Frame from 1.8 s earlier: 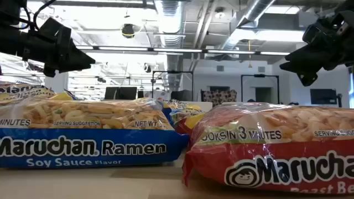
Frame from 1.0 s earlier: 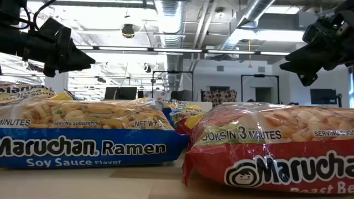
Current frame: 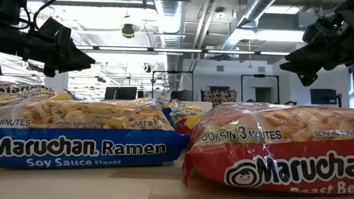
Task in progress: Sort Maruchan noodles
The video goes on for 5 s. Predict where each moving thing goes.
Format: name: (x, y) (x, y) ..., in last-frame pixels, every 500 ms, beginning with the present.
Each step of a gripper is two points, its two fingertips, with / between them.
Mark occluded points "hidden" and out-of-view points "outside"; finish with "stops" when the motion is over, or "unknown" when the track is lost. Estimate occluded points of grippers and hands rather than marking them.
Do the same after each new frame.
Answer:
robot's left gripper: (91, 65)/(95, 62) (91, 65)/(95, 62) (91, 66)/(95, 60) (91, 67)/(95, 59) (93, 66)/(96, 58) (89, 8)/outside outside (92, 16)/(92, 3) (61, 64)/(62, 50) (52, 84)/(53, 70) (35, 97)/(35, 85)
robot's right gripper: (286, 61)/(280, 70) (286, 61)/(280, 70) (286, 61)/(280, 70) (285, 57)/(279, 67) (281, 49)/(277, 60) outside outside outside stops

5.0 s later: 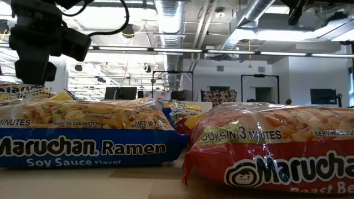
red and yellow roast beef ramen packet: (11, 106) (11, 109) (38, 95) (56, 86) (49, 91) (36, 97) (31, 104) (37, 115) (50, 117) (66, 94) (113, 74)
robot's left gripper: (35, 97)/(35, 85) (25, 115)/(23, 107) (37, 98)/(37, 98) (65, 61)/(65, 60) (58, 76)/(58, 76) (40, 82)/(38, 80) (42, 92)/(32, 77) (40, 121)/(28, 110) (50, 121)/(50, 121) (68, 83)/(68, 83) (111, 64)/(111, 64)
robot's right gripper: outside outside outside outside outside outside outside/(265, 1) outside/(265, 0) outside/(265, 0) outside/(265, 3) outside/(264, 7)

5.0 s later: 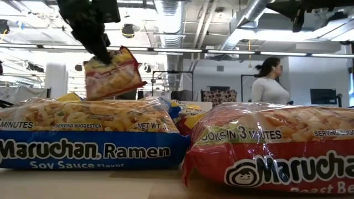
red and yellow roast beef ramen packet: (113, 74) (132, 64) (133, 86) (133, 98) (133, 102) hidden hidden hidden hidden hidden hidden
robot's left gripper: (111, 64)/(111, 64) (132, 56)/(132, 56) (135, 81)/(135, 81) (136, 95)/(136, 95) (137, 95)/(137, 95) (132, 98)/(133, 100) (137, 65)/(139, 64) (141, 28)/(140, 20) (132, 36)/(131, 25) (145, 65)/(148, 55) (151, 74)/(157, 62)
robot's right gripper: outside/(264, 7) outside/(265, 9) outside/(265, 10) outside/(265, 10) outside/(265, 10) outside/(265, 9) outside outside/(242, 3) (235, 20)/(241, 41) (234, 53)/(247, 74) (238, 93)/(253, 111)

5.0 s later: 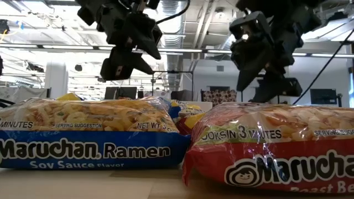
blue and yellow soy sauce ramen packet: (177, 114) (178, 114) (179, 114) (191, 114) (207, 113) (217, 106) (224, 95) (212, 66) (211, 61) (230, 77) (233, 98)
blue soy sauce ramen packet: (86, 134) (86, 134) (86, 134) (82, 135) (77, 135) stops
robot's left gripper: (151, 74)/(157, 62) (154, 86)/(161, 74) (168, 113)/(176, 100) (172, 127)/(180, 113) (173, 128)/(182, 115) (181, 115)/(188, 102) (186, 55)/(189, 40) (174, 38)/(175, 26) (169, 40)/(169, 29) (164, 52)/(165, 44) (160, 58)/(162, 50)
robot's right gripper: (238, 93)/(253, 111) (234, 105)/(250, 123) (231, 104)/(247, 122) (238, 114)/(256, 132) (218, 124)/(234, 141) (223, 129)/(224, 130) (231, 76)/(231, 77) (217, 33)/(217, 34) (212, 44)/(212, 44) (233, 63)/(233, 64) (233, 89)/(233, 89)

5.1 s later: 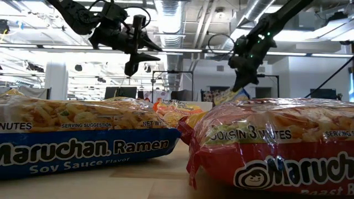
robot's left gripper: (160, 58)/(162, 51) (160, 59)/(162, 51) (159, 63)/(161, 56) (163, 32)/(162, 23) (163, 9)/outside outside outside outside (168, 3)/outside (172, 14)/outside (173, 16)/(173, 2)
robot's right gripper: (232, 93)/(232, 93) (237, 98)/(238, 99) (236, 87)/(241, 89) (228, 49)/(233, 56) (241, 19)/(246, 35) outside/(348, 23) outside outside outside outside outside

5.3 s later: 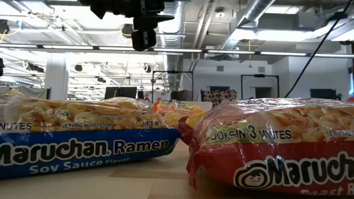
orange ramen packet: hidden hidden hidden hidden (204, 62) (197, 69) (188, 82) (188, 94) (191, 99) (192, 101) (191, 105)
robot's left gripper: (173, 16)/(173, 2) (172, 18)/(172, 4) (171, 21)/(172, 7) (172, 32)/(172, 21) (168, 46)/(169, 38) (167, 41)/(168, 34) (162, 45)/(163, 39) (161, 48)/(163, 42) stops
robot's right gripper: outside outside outside (310, 31)/(310, 31) (224, 51)/(224, 51) (198, 55)/(198, 55) (192, 78)/(192, 78) (192, 87)/(192, 87) (194, 96)/(194, 96) (197, 96)/(197, 96) (193, 102)/(193, 102)

